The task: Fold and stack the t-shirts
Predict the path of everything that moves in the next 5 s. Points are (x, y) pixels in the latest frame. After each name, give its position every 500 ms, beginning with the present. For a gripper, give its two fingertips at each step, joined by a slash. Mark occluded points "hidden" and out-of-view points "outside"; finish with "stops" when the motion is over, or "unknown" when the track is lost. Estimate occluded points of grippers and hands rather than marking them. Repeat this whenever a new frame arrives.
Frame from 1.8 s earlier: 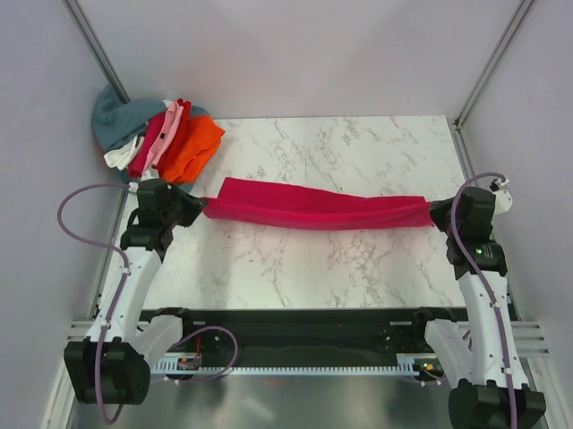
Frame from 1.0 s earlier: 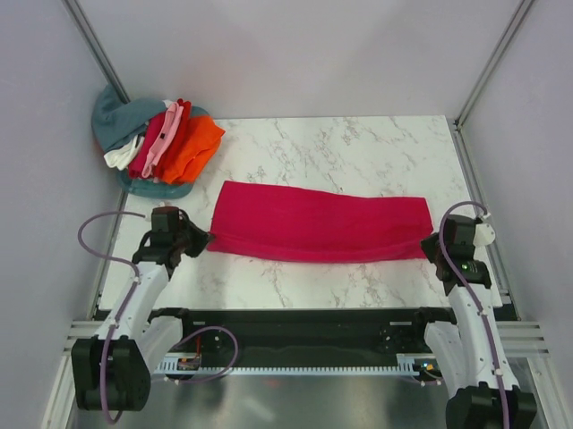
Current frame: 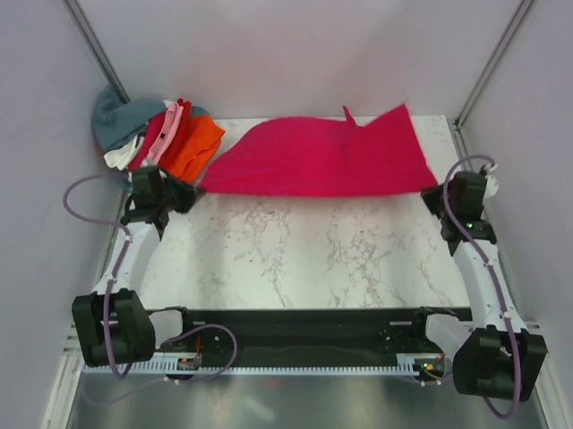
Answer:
crimson t-shirt: (327, 159) (321, 212) (321, 217) stops
robot's left gripper: (203, 190)/(203, 190) (210, 252)/(210, 252) (200, 256)/(211, 239) (188, 202)/(204, 184) (206, 178)/(222, 162) (215, 169)/(233, 155) (220, 167)/(238, 157) (220, 172)/(234, 165) (217, 173)/(233, 167) (218, 174)/(229, 170) (224, 173)/(224, 173)
robot's right gripper: (423, 190)/(423, 190) (418, 251)/(418, 251) (420, 236)/(434, 257) (418, 174)/(434, 188) (394, 142)/(409, 150) (387, 145)/(401, 152) (393, 147)/(393, 147) (391, 151)/(391, 151) (390, 150)/(390, 150) (395, 145)/(395, 145) (397, 140)/(397, 140)

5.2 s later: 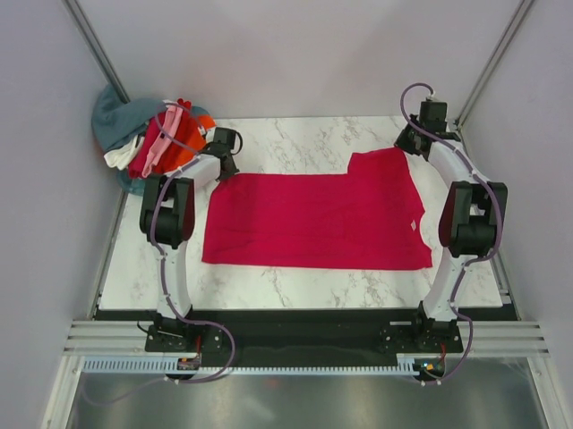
crimson t-shirt: (321, 217) (320, 216) (319, 222) (317, 226) (317, 230) stops
robot's left gripper: (226, 175)/(226, 175) (220, 167)/(220, 167) (214, 183)/(214, 183) (208, 180)/(208, 180) (211, 184)/(211, 184) (209, 199)/(209, 199) (198, 223)/(210, 215) (217, 208)/(227, 203) (263, 207)/(272, 204) (255, 220)/(265, 217) (255, 220)/(264, 217)
robot's right gripper: (397, 144)/(397, 144) (401, 146)/(401, 146) (407, 159)/(407, 159) (413, 172)/(413, 172) (422, 183)/(422, 183) (423, 205)/(423, 205) (422, 225)/(434, 239) (396, 220)/(407, 228) (373, 210)/(384, 215) (367, 214)/(377, 218) (369, 216)/(369, 216)

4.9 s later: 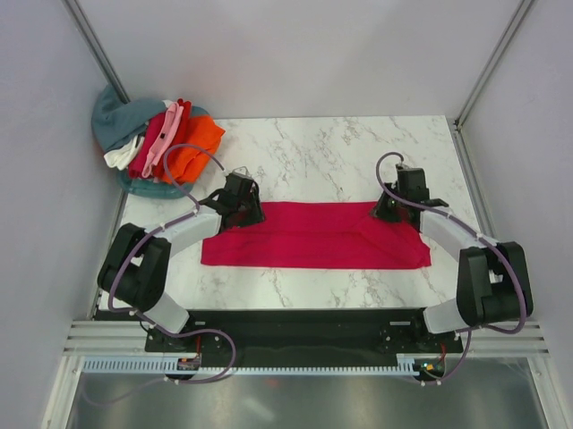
robot's left gripper: (255, 220)/(264, 217) (254, 218)/(264, 216) (258, 213)/(267, 211) (325, 232)/(335, 233) (345, 248)/(357, 248) (351, 253)/(360, 253) (350, 255)/(358, 254) (356, 253)/(356, 253) (347, 248)/(347, 248) (349, 255)/(349, 255) (342, 256)/(346, 256)
robot's right gripper: (370, 214)/(370, 214) (354, 245)/(363, 250) (372, 219)/(388, 225) (400, 228)/(403, 229) (395, 238)/(395, 238) (394, 246)/(394, 246) (394, 246)/(394, 246) (397, 246)/(397, 246) (401, 248)/(401, 248) (408, 243)/(408, 243) (407, 210)/(408, 211)

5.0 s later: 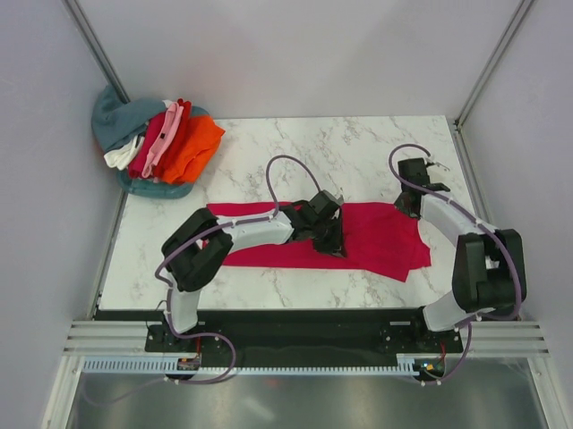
crimson t-shirt: (319, 236) (320, 235) (321, 234) (321, 233) (320, 225) (324, 219) (321, 228) (319, 230) (319, 230) (319, 229) (313, 216)
robot's left gripper: (342, 256)/(346, 256) (323, 237)/(327, 237) (270, 215)/(272, 215) (245, 205)/(245, 205) (243, 212)/(243, 212) (277, 261)/(277, 261) (293, 301)/(293, 301) (285, 246)/(293, 245) (279, 204)/(293, 200) (287, 198)/(299, 194) (287, 180)/(291, 179)
robot's right gripper: (407, 210)/(408, 211) (423, 214)/(423, 214) (413, 205)/(413, 205) (397, 247)/(397, 247) (399, 234)/(399, 234) (383, 174)/(383, 174) (339, 164)/(339, 164) (333, 154)/(343, 158) (344, 182)/(356, 186) (343, 185)/(353, 188) (342, 170)/(342, 170)

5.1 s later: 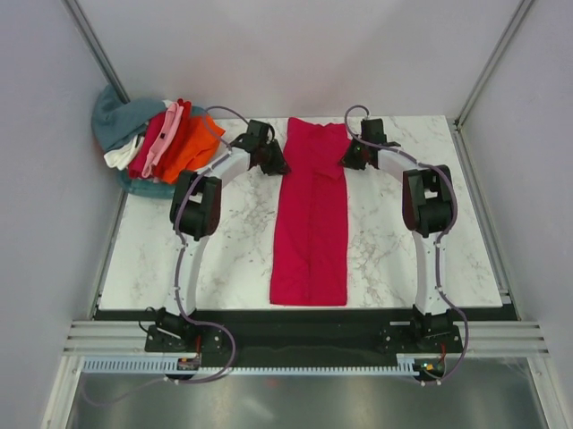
crimson t-shirt: (312, 213) (308, 202) (309, 201) (309, 201) (309, 201) (309, 203) (310, 204) (311, 188) (311, 176) (311, 173) (311, 172)
robot's left gripper: (286, 173)/(290, 171) (269, 167)/(277, 162) (256, 232)/(266, 228) (255, 287)/(265, 285) (255, 285)/(268, 283) (266, 281)/(272, 280) (272, 286)/(272, 286) (278, 237)/(278, 237) (276, 187)/(276, 187) (279, 173)/(279, 173) (272, 180)/(281, 174)
robot's right gripper: (341, 164)/(341, 164) (334, 151)/(345, 158) (341, 227)/(352, 231) (336, 279)/(346, 281) (336, 287)/(337, 288) (338, 289)/(338, 289) (344, 283)/(344, 283) (339, 236)/(339, 236) (344, 191)/(344, 191) (342, 175)/(342, 175) (334, 176)/(350, 178)

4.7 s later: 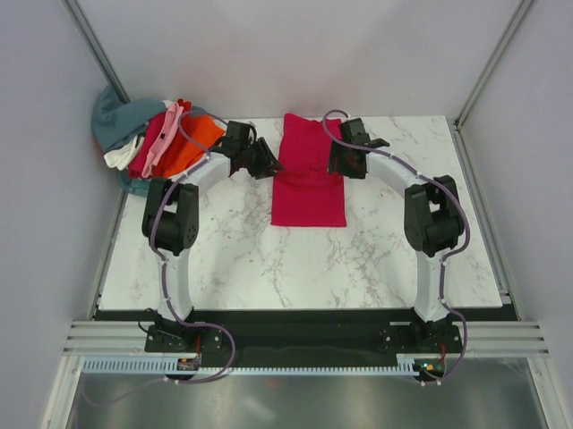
crimson t-shirt: (311, 172) (311, 172) (311, 172) (311, 172) (311, 172) (311, 169) (312, 173) (314, 185) (315, 192) (314, 190) (313, 182)
robot's left gripper: (276, 173)/(283, 169) (268, 193)/(276, 188) (269, 225)/(276, 221) (272, 226)/(278, 223) (275, 224)/(275, 224) (274, 207)/(274, 207) (268, 218)/(268, 218) (267, 231)/(267, 231) (273, 200)/(273, 200) (278, 174)/(278, 174) (279, 152)/(284, 149)
robot's right gripper: (331, 172)/(350, 175) (338, 194)/(351, 197) (340, 222)/(348, 224) (340, 224)/(341, 224) (339, 224)/(339, 224) (342, 209)/(342, 209) (352, 218)/(352, 218) (357, 226)/(357, 226) (356, 194)/(356, 194) (351, 172)/(351, 172) (347, 154)/(347, 154)

